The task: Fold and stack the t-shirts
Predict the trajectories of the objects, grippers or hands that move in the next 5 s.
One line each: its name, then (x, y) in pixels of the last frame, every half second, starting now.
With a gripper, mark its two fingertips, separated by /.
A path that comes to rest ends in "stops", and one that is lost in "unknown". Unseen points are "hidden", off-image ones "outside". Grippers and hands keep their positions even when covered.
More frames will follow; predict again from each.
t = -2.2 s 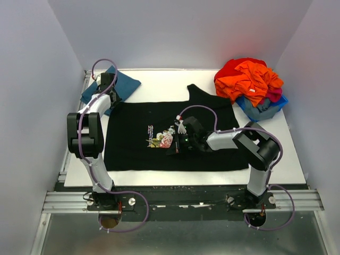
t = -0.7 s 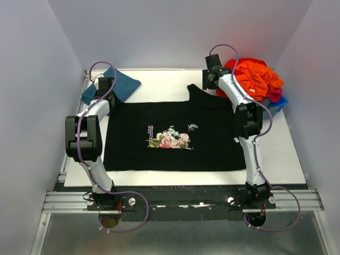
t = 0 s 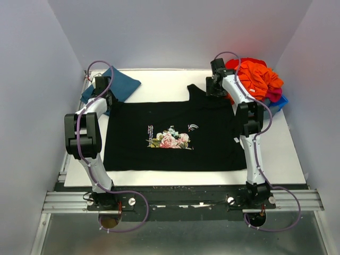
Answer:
black floral t-shirt: (176, 134) (176, 134) (176, 134) (176, 134) (176, 134) (176, 135) (176, 135) (175, 138) (175, 143) stops
robot's left gripper: (110, 103)/(113, 101) (109, 102)/(114, 99) (107, 102)/(114, 98) (107, 103)/(115, 98) (112, 104)/(115, 102) (113, 102)/(113, 102) (111, 102)/(111, 102) (109, 107)/(109, 107) (105, 117)/(105, 117) (106, 126)/(106, 126) (97, 131)/(108, 119)
robot's right gripper: (209, 98)/(219, 98) (212, 99)/(217, 98) (215, 97)/(215, 97) (216, 96)/(216, 96) (216, 95)/(216, 95) (217, 93)/(217, 93) (219, 95)/(219, 95) (223, 104)/(223, 104) (227, 119)/(227, 119) (228, 135)/(228, 135) (220, 131)/(227, 134)

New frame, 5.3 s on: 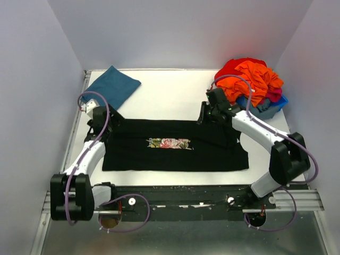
robot's left gripper: (108, 124)/(120, 115) (142, 116)/(149, 113) (144, 123)/(151, 119) (143, 122)/(150, 119) (140, 130)/(148, 125) (139, 135)/(147, 130) (135, 143)/(143, 138) (122, 137)/(130, 131) (107, 139)/(110, 134) (107, 138)/(110, 132) (109, 135)/(109, 135)
robot's right gripper: (199, 122)/(202, 122) (185, 128)/(185, 128) (187, 143)/(187, 143) (180, 133)/(180, 133) (167, 137)/(167, 137) (168, 141)/(168, 141) (160, 133)/(160, 133) (162, 146)/(162, 146) (160, 139)/(160, 139) (162, 137)/(162, 137) (170, 138)/(170, 138)

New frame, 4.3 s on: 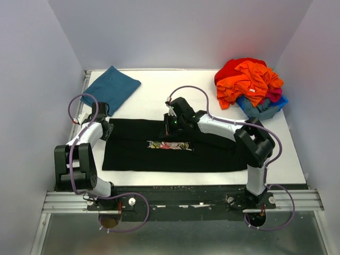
robot's left gripper: (106, 137)/(109, 131) (109, 135)/(109, 135) (108, 139)/(108, 139) (104, 144)/(106, 138) (116, 130)/(126, 119) (152, 123)/(163, 117) (171, 120)/(182, 116) (180, 125)/(191, 123) (185, 131)/(196, 131) (186, 136)/(196, 136) (186, 136)/(196, 136)
robot's right gripper: (160, 137)/(160, 137) (166, 137)/(166, 137) (179, 134)/(179, 134) (192, 131)/(193, 132) (215, 121)/(219, 122) (216, 121)/(216, 121) (218, 138)/(218, 138) (208, 163)/(215, 166) (215, 147)/(220, 149) (214, 151)/(214, 151) (230, 166)/(230, 166)

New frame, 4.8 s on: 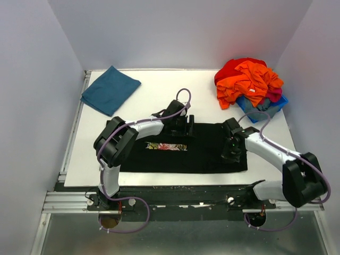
black floral t-shirt: (173, 148) (173, 148) (173, 148) (174, 147) (174, 147) (174, 147) (174, 147) (173, 146) (171, 145) (167, 147) (164, 149)
robot's left gripper: (185, 136)/(196, 136) (186, 136)/(196, 136) (186, 135)/(196, 135) (186, 135)/(196, 135) (186, 134)/(197, 134) (178, 124)/(187, 124) (138, 127)/(138, 127) (135, 130)/(135, 130) (141, 144)/(141, 144) (151, 168)/(151, 168) (136, 141)/(142, 137)
robot's right gripper: (225, 162)/(225, 162) (221, 158)/(227, 161) (212, 153)/(212, 153) (217, 170)/(217, 170) (218, 165)/(218, 165) (223, 159)/(223, 159) (223, 154)/(223, 154) (219, 149)/(219, 149) (208, 136)/(208, 136) (190, 123)/(190, 123) (197, 123)/(201, 124)

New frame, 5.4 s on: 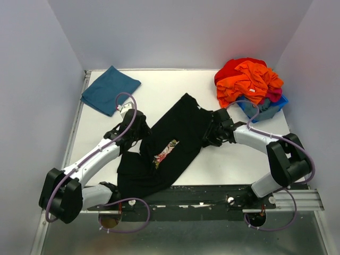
black floral t-shirt: (164, 150) (166, 143) (168, 135) (169, 131) (169, 133) (168, 139) (171, 136) (171, 136) (172, 134) (177, 129) (178, 127)
robot's left gripper: (141, 133)/(150, 129) (144, 129)/(152, 126) (149, 121)/(156, 117) (148, 118)/(155, 114) (146, 126)/(148, 125) (149, 136)/(152, 134) (139, 119)/(143, 115) (146, 114)/(152, 109) (154, 106)/(155, 105) (152, 103)/(152, 103) (142, 116)/(148, 112)
robot's right gripper: (203, 139)/(209, 143) (201, 128)/(202, 128) (205, 105)/(205, 105) (200, 96)/(200, 96) (191, 102)/(191, 102) (195, 97)/(196, 97) (201, 103)/(208, 106) (198, 123)/(204, 126) (197, 122)/(197, 122) (201, 112)/(201, 112) (204, 135)/(209, 136)

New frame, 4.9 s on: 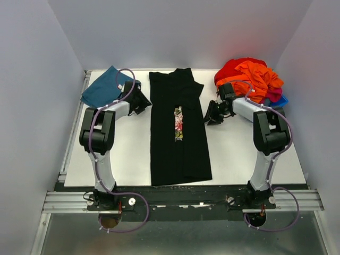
black floral t-shirt: (178, 127) (178, 127) (178, 127) (178, 128) (178, 126) (178, 123) (178, 116) (178, 111) (177, 106) stops
robot's left gripper: (144, 109)/(150, 104) (145, 149)/(152, 145) (147, 170)/(154, 167) (148, 182)/(154, 179) (153, 184)/(153, 184) (157, 172)/(157, 172) (151, 129)/(151, 129) (152, 111)/(152, 111) (150, 106)/(155, 103) (144, 135)/(153, 129) (149, 140)/(155, 136)
robot's right gripper: (203, 122)/(207, 124) (204, 162)/(210, 164) (205, 178)/(206, 178) (208, 179)/(212, 180) (211, 179)/(211, 179) (209, 165)/(209, 165) (208, 126)/(208, 126) (204, 109)/(204, 109) (200, 99)/(207, 102) (206, 130)/(212, 133) (204, 134)/(206, 135)

